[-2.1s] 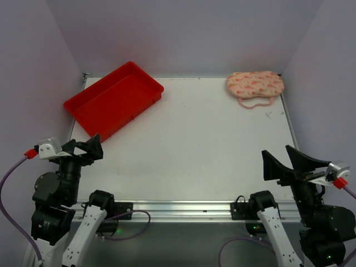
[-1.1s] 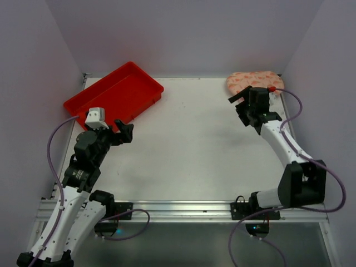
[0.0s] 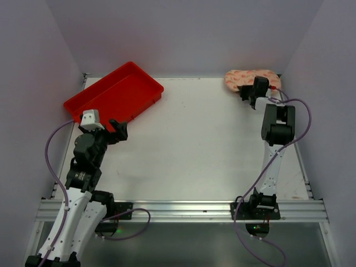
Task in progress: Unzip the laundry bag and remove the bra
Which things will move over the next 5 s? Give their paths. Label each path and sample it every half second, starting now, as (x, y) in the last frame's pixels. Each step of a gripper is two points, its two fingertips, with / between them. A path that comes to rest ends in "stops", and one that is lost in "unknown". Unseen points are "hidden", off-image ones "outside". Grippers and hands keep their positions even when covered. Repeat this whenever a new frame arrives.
peach floral laundry bag: (253, 82) (215, 103) (182, 144) (185, 145) (184, 144) (181, 131) (181, 132) (183, 132) (186, 129) (187, 126) (186, 125)
robot's left gripper: (106, 125)/(125, 122) (112, 124)/(130, 123) (122, 126)/(140, 127) (134, 133)/(150, 133) (151, 146)/(165, 146) (161, 153)/(174, 150) (168, 151)/(179, 146) (176, 147)/(176, 147) (186, 140)/(186, 140) (185, 137)/(185, 137) (184, 137)/(184, 137)
robot's right gripper: (238, 86)/(238, 87) (202, 107)/(202, 108) (190, 151)/(196, 152) (200, 143)/(214, 146) (199, 164)/(204, 167) (197, 139)/(206, 143) (200, 142)/(212, 145) (201, 148)/(213, 147) (192, 158)/(200, 154) (185, 155)/(191, 152) (183, 150)/(189, 148)

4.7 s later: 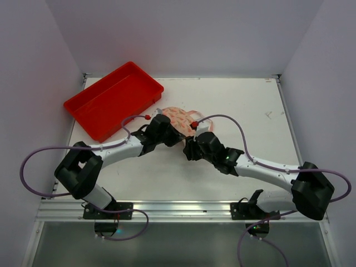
peach floral laundry bag: (186, 125) (186, 125) (186, 126) (186, 126) (186, 126) (186, 127) (185, 127) (183, 128) (181, 129) (188, 130) (195, 131)
robot's left gripper: (185, 137)/(185, 137) (185, 136)/(185, 136) (186, 135)/(186, 135) (186, 135)/(186, 135) (186, 135)/(186, 135) (186, 135)/(186, 135) (183, 139)/(183, 139) (163, 141)/(178, 137) (160, 156)/(171, 147) (169, 144)/(169, 144) (164, 135)/(167, 134)
robot's right gripper: (184, 150)/(190, 148) (183, 150)/(187, 148) (184, 148)/(190, 147) (185, 148)/(191, 147) (184, 146)/(189, 145) (187, 145)/(187, 145) (204, 150)/(204, 150) (184, 159)/(184, 159) (172, 155)/(172, 155) (175, 155)/(175, 155) (189, 154)/(189, 154)

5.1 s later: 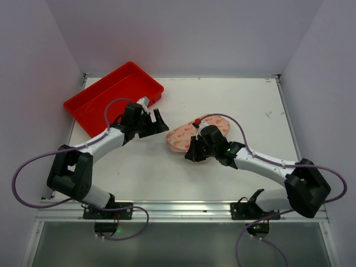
peach floral laundry bag: (197, 136) (194, 138) (189, 137) (185, 133) (181, 136) (179, 137) (180, 134) (184, 131) (184, 130) (184, 128) (183, 131)
robot's left gripper: (154, 133)/(168, 129) (155, 147)/(168, 138) (170, 141)/(170, 141) (162, 134)/(162, 134) (148, 134)/(161, 125) (163, 152)/(175, 143) (175, 143)/(175, 143) (177, 131)/(181, 130) (159, 144)/(172, 138) (172, 144)/(172, 144) (169, 144)/(169, 144)
robot's right gripper: (185, 157)/(185, 157) (169, 151)/(169, 151) (171, 152)/(171, 152) (195, 149)/(195, 149) (180, 154)/(180, 154) (172, 153)/(172, 153) (176, 155)/(176, 155) (194, 158)/(194, 158) (171, 155)/(171, 155) (173, 156)/(173, 156) (198, 159)/(198, 159)

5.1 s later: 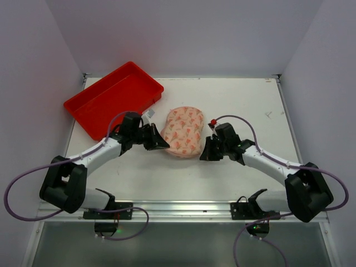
peach floral laundry bag: (183, 132) (176, 141) stops
robot's left gripper: (169, 146)/(169, 146) (156, 162)/(168, 158) (153, 133)/(166, 129) (160, 139)/(163, 137) (162, 137)/(162, 137) (202, 119)/(206, 120) (198, 125)/(214, 127) (164, 131)/(174, 130) (168, 134)/(169, 134) (172, 129)/(173, 128) (172, 130)/(177, 130)
robot's right gripper: (201, 158)/(201, 158) (197, 158)/(208, 158) (202, 151)/(217, 149) (203, 151)/(218, 149) (203, 150)/(218, 149) (215, 146)/(231, 145) (222, 141)/(239, 141) (211, 144)/(227, 142) stops

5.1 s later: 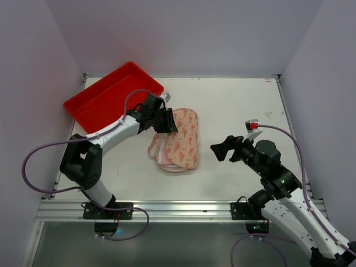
peach floral laundry bag: (178, 141) (190, 142) (194, 144) stops
pink bra: (176, 139) (176, 139) (176, 139) (176, 139) (176, 139) (176, 139) (176, 139) (177, 139) (180, 131) (178, 104) (142, 93)
robot's left gripper: (173, 131)/(178, 131) (211, 130)/(221, 131) (188, 121)/(204, 121) (163, 139)/(176, 137) (169, 138)/(179, 136) (172, 136)/(181, 134) (170, 134)/(179, 133) (174, 135)/(181, 134) (180, 130)/(180, 130) (175, 85)/(175, 85) (117, 80)/(117, 80)
robot's right gripper: (212, 146)/(227, 143) (225, 144)/(241, 141) (230, 142)/(246, 140) (210, 147)/(225, 143) (210, 146)/(225, 142) (210, 146)/(224, 142) (208, 147)/(223, 143) (208, 148)/(223, 143) (209, 148)/(224, 143) (217, 144)/(232, 140) (211, 141)/(226, 136)

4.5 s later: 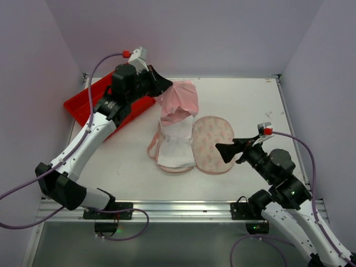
pink bra: (177, 102) (140, 93) (116, 85) (114, 90) (116, 106) (117, 106) (116, 107) (117, 107) stops
robot's left gripper: (171, 82)/(171, 82) (115, 79)/(115, 79) (98, 59)/(98, 59) (106, 91)/(106, 91) (114, 94)/(114, 93) (110, 86)/(111, 84) (112, 95)/(119, 80) (127, 103)/(136, 91) (130, 96)/(137, 84) (140, 89)/(152, 80) (159, 137)/(172, 135)
robot's right gripper: (217, 144)/(232, 140) (210, 141)/(225, 136) (201, 139)/(215, 133) (197, 138)/(211, 132) (197, 139)/(210, 133) (198, 140)/(212, 134) (199, 140)/(212, 134) (198, 141)/(212, 135) (199, 141)/(213, 135) (203, 137)/(219, 134) (202, 142)/(217, 141)

